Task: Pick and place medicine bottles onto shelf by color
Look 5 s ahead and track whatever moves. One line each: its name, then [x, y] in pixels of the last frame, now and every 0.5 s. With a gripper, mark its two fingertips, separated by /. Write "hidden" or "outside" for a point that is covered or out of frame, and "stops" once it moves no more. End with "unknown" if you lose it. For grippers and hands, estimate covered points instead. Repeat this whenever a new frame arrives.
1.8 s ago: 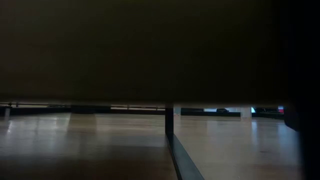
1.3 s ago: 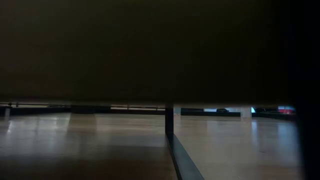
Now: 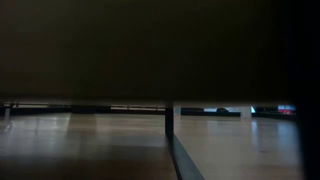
pink medicine bottle: hidden hidden hidden hidden [103, 105] [103, 107] [102, 110] stops
left gripper: outside outside outside outside [101, 104]/[107, 102] [100, 106]/[106, 103] [99, 110]/[105, 107] [98, 111]/[105, 108] [98, 110]/[105, 107] [99, 109]/[106, 107] [103, 107]/[109, 105]

